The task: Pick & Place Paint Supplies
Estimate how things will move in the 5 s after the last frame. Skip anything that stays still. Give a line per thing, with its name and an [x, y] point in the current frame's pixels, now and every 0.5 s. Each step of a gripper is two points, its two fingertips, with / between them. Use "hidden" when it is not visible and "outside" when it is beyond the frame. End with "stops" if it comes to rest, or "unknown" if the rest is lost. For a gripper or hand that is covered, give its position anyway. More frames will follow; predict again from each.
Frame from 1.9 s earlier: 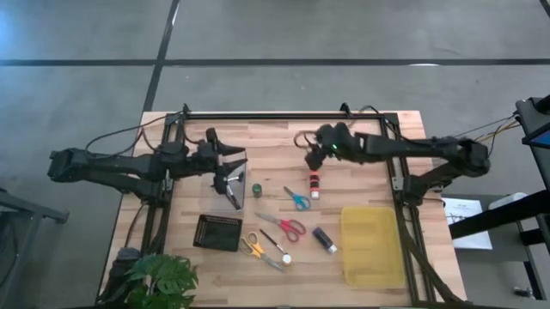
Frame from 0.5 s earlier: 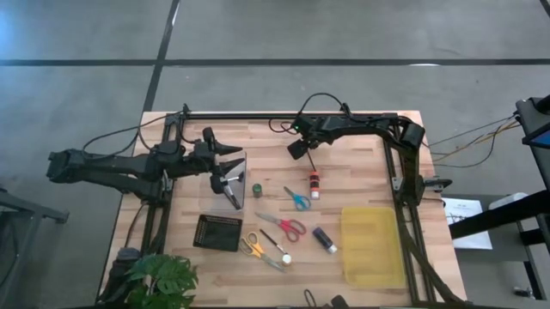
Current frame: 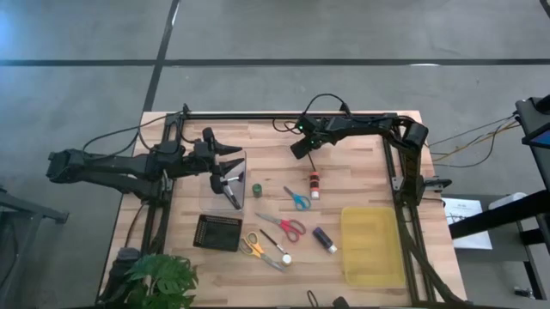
thin brown paintbrush: [310, 159] [308, 158] [291, 152] [280, 158] [276, 162] [275, 163] [274, 164] [263, 166] [239, 174] [223, 185] [217, 189]
robot's left gripper: [243, 149]/[245, 159] [243, 150]/[245, 160] [247, 152]/[249, 162] [266, 155]/[269, 166] [271, 154]/[274, 164] [275, 155]/[277, 165] [278, 161]/[278, 162] [272, 164]/[272, 165] [239, 167]/[239, 168] [231, 173]/[232, 176] [246, 162]/[247, 165]
robot's right gripper: [303, 149]/[307, 147] [297, 141]/[297, 141] [292, 140]/[292, 140] [278, 148]/[278, 148] [274, 154]/[274, 154] [272, 154]/[272, 154] [272, 154]/[272, 154] [275, 149]/[275, 149] [282, 154]/[282, 154] [296, 153]/[296, 153] [295, 189]/[295, 189]

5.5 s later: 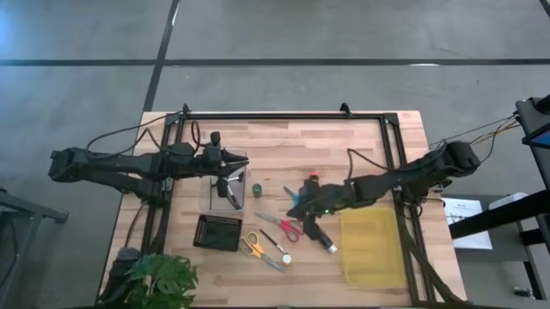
robot's left gripper: [249, 159]/[249, 163] [241, 161]/[242, 165] [224, 160]/[224, 164] stops
robot's right gripper: [286, 214]/[286, 214] [271, 233]/[274, 225] [272, 240]/[277, 233] [275, 240]/[280, 233] [275, 243]/[279, 236] [275, 245]/[280, 239] [277, 250]/[282, 244] [280, 251]/[285, 245] [282, 246]/[282, 246] [275, 235]/[275, 235] [273, 234]/[273, 234]

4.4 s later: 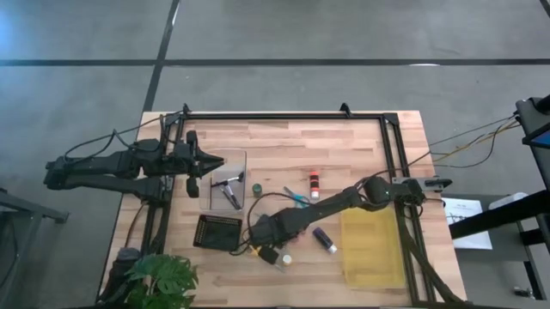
black and silver paintbrush: hidden hidden hidden [267, 233] [265, 233] [265, 233] [265, 233] [265, 233] [264, 233] [260, 229] [255, 223]

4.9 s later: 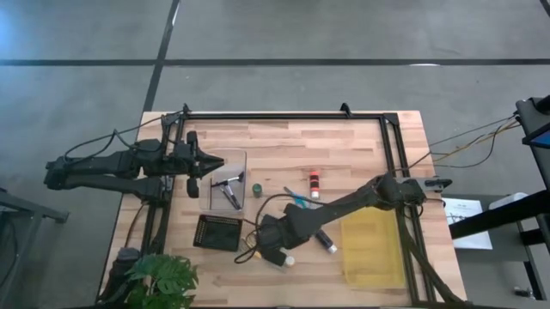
black and silver paintbrush: [257, 227] [246, 206] [235, 186] [227, 183] [224, 186] [223, 187] [223, 191] [222, 195] stops
robot's right gripper: [279, 234]/[279, 234] [266, 219]/[266, 218] [248, 190]/[248, 190] [239, 188]/[239, 187] [237, 188]/[237, 188] [237, 189]/[237, 189] [234, 193]/[237, 185] [237, 195]/[241, 185] [267, 216]/[271, 205] [306, 233]/[312, 222] [318, 236]/[324, 225]

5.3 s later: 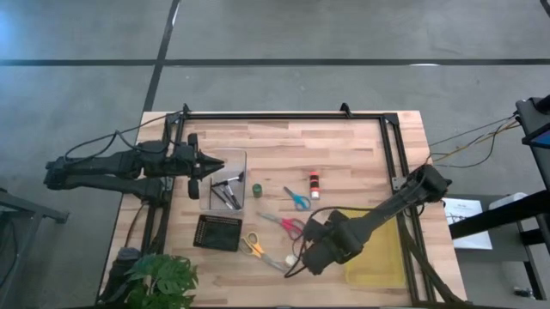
robot's left gripper: [224, 162]/[225, 166] [224, 162]/[225, 165] [225, 161]/[225, 164] [225, 161]/[225, 164] [236, 173]/[236, 177] [261, 232]/[259, 235] [288, 246]/[277, 261] [289, 252]/[282, 262] [293, 253]/[283, 267] [295, 256]/[285, 271] [297, 256]/[287, 270]
robot's right gripper: [314, 245]/[321, 235] [312, 242]/[318, 232] [301, 252]/[305, 241] [308, 260]/[311, 248] [311, 264]/[313, 252] [326, 236]/[331, 224] [333, 244]/[337, 232] stops

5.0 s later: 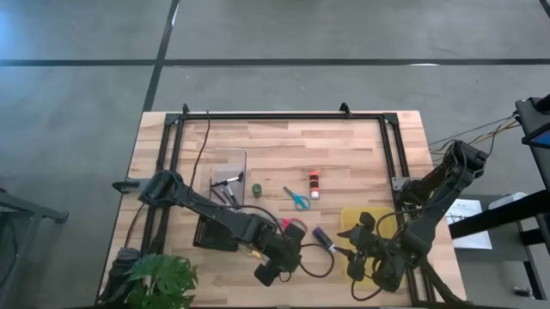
yellow paint jar with white cap: hidden hidden hidden hidden hidden hidden [218, 223] [212, 227] [208, 230] [207, 233] [205, 235]
robot's left gripper: [297, 256]/[287, 270] [295, 259]/[287, 270] [295, 259]/[290, 265] [284, 249]/[280, 256] [254, 228]/[252, 235] [226, 212]/[225, 219] [220, 212]/[220, 219] [212, 222]/[212, 229] [206, 222]/[206, 229] [205, 232]/[206, 238] [206, 227]/[207, 234]

